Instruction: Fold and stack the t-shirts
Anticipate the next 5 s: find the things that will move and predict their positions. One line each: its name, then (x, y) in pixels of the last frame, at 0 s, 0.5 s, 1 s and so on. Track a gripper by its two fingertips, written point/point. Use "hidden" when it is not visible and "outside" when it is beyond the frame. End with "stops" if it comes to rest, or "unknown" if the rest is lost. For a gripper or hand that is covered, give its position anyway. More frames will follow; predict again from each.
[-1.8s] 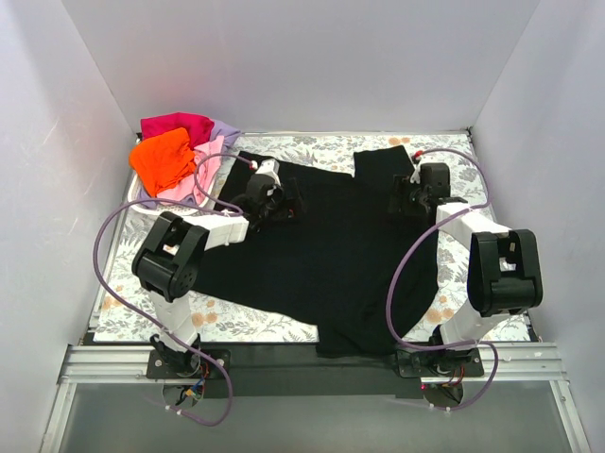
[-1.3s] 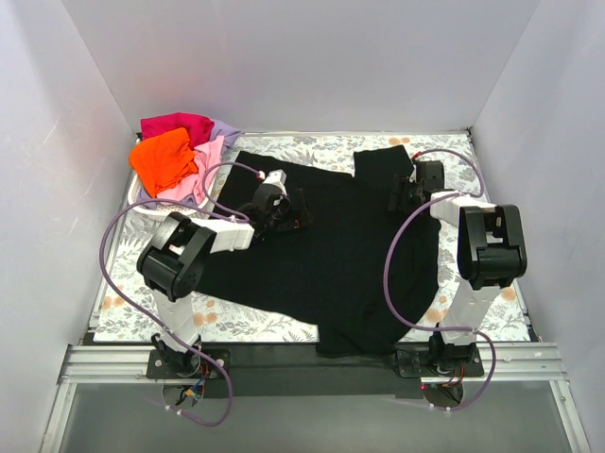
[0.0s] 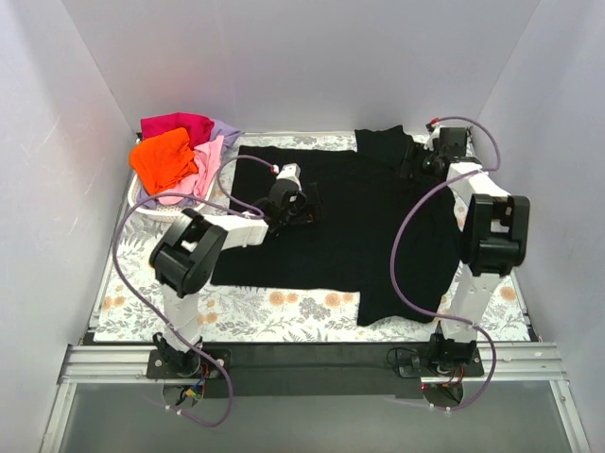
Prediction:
black t-shirt: (346, 223) (346, 223) (346, 223) (346, 223) (346, 223) (346, 223) (348, 221) (348, 221) (349, 213) (350, 205) (350, 205)
robot's left gripper: (299, 212)/(326, 208) (240, 242)/(269, 228) (213, 276)/(234, 254) (204, 287)/(220, 266) (209, 282)/(220, 269) (217, 274)/(220, 271) (225, 244)/(228, 242) (224, 241)/(227, 239) (219, 240)/(222, 238) (216, 228)/(218, 226) (218, 224)/(221, 221)
robot's right gripper: (396, 174)/(416, 178) (403, 186)/(427, 189) (401, 189)/(425, 191) (401, 188)/(424, 190) (402, 189)/(426, 191) (403, 190)/(427, 192) (418, 205)/(443, 210) (408, 246)/(434, 252) (409, 228)/(433, 234) (401, 221)/(426, 225) (392, 265)/(419, 267)

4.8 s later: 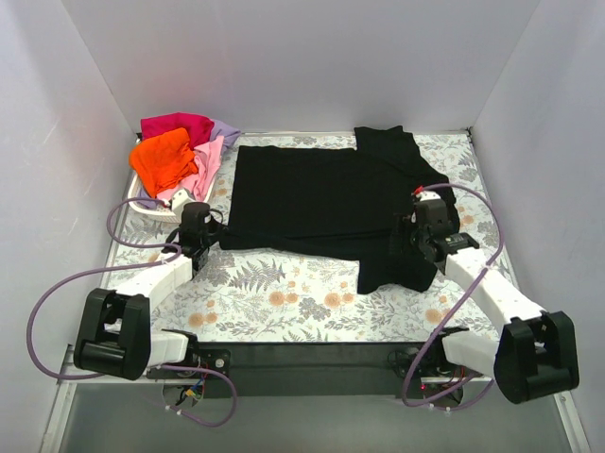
robot's right gripper: (391, 246)/(418, 248) (390, 280)/(418, 279) (402, 277)/(407, 277) (392, 234)/(396, 234) (390, 227)/(415, 226) (400, 253)/(414, 256) (400, 257)/(412, 260) (404, 257)/(412, 258) (408, 254)/(410, 255) (418, 239)/(420, 240) (428, 233)/(431, 234)

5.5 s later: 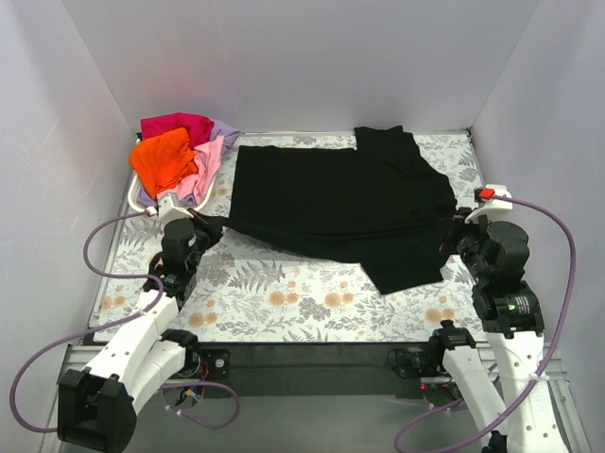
robot's left gripper: (219, 218)/(221, 216) (221, 232)/(224, 230) (224, 236)/(227, 234) (225, 236)/(228, 234) (225, 235)/(228, 233) (226, 234)/(229, 232) (226, 234)/(229, 232) (226, 233)/(229, 231) (226, 227)/(228, 225) (222, 230)/(225, 228) (225, 238)/(227, 236)
robot's right gripper: (438, 219)/(441, 219) (409, 245)/(444, 253) (419, 257)/(451, 270) (416, 259)/(442, 271) (418, 260)/(435, 267) (414, 268)/(431, 275) (415, 275)/(418, 276) (410, 259)/(413, 259) (411, 236)/(414, 236) (417, 240)/(420, 240) (410, 231)/(413, 231)

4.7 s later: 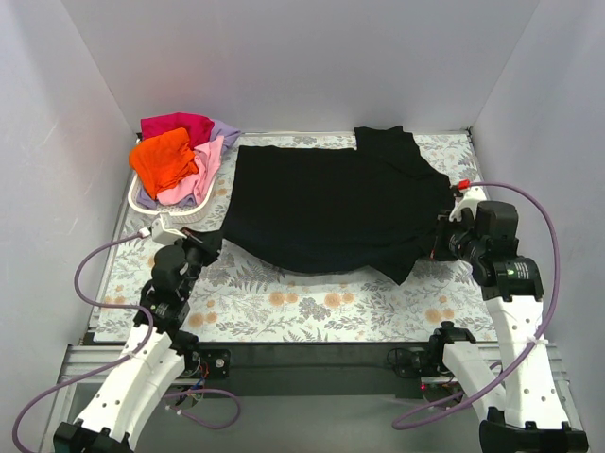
black t-shirt: (342, 205) (344, 205) (345, 198) (346, 194) stops
robot's left gripper: (220, 231)/(222, 230) (227, 228)/(230, 226) (231, 210)/(234, 208) (233, 191)/(236, 189) (233, 190)/(236, 188) (230, 185)/(232, 183) (231, 184)/(233, 182) (225, 182)/(245, 168) (283, 186)/(306, 178) (303, 208)/(326, 204) (302, 209)/(325, 205)
robot's right gripper: (418, 239)/(421, 239) (405, 223)/(407, 223) (402, 192)/(405, 192) (408, 174)/(410, 174) (410, 176)/(412, 176) (417, 177)/(419, 178) (418, 178)/(421, 178) (413, 167)/(431, 171) (387, 190)/(404, 193) (384, 199)/(399, 202) (387, 209)/(400, 211)

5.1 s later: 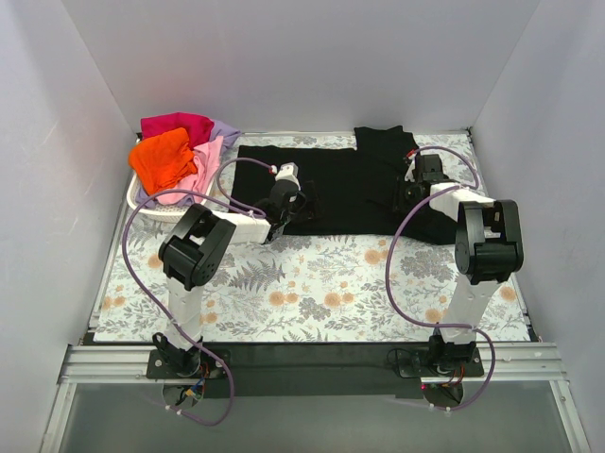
robot's left gripper: (302, 209)/(325, 205) (301, 210)/(324, 205) (301, 210)/(324, 205) (302, 210)/(325, 206) (316, 212)/(340, 210) (314, 214)/(338, 212) (313, 214)/(337, 212) (312, 216)/(335, 214) (310, 218)/(333, 217) (304, 210)/(330, 209) (272, 207)/(299, 203)
robot's right gripper: (390, 210)/(399, 211) (394, 205)/(396, 205) (382, 167)/(389, 167) (388, 182)/(405, 183) (438, 204)/(458, 210) (433, 212)/(450, 216) (439, 223)/(441, 224) (443, 218)/(446, 218) (451, 215)/(467, 218) (426, 190)/(444, 193) (386, 212)/(403, 213)

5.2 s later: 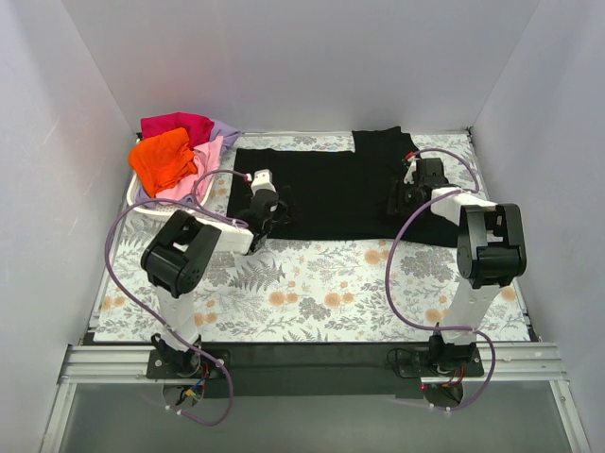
black t-shirt: (344, 193) (340, 205) (343, 221) (344, 233) (342, 239) stops
robot's left gripper: (271, 212)/(297, 207) (264, 228)/(289, 219) (265, 237)/(288, 227) (263, 256)/(285, 243) (254, 255)/(282, 243) (223, 195)/(251, 181) (222, 185)/(249, 175) (214, 192)/(239, 182) (213, 194)/(237, 183) (218, 199)/(235, 191) (219, 198)/(231, 193)
robot's right gripper: (384, 212)/(400, 213) (378, 226)/(394, 227) (373, 250)/(389, 252) (379, 257)/(396, 261) (383, 255)/(401, 259) (383, 187)/(401, 189) (376, 186)/(393, 188) (375, 185)/(391, 187) (375, 185)/(391, 187) (374, 187)/(390, 189) (374, 190)/(390, 191)

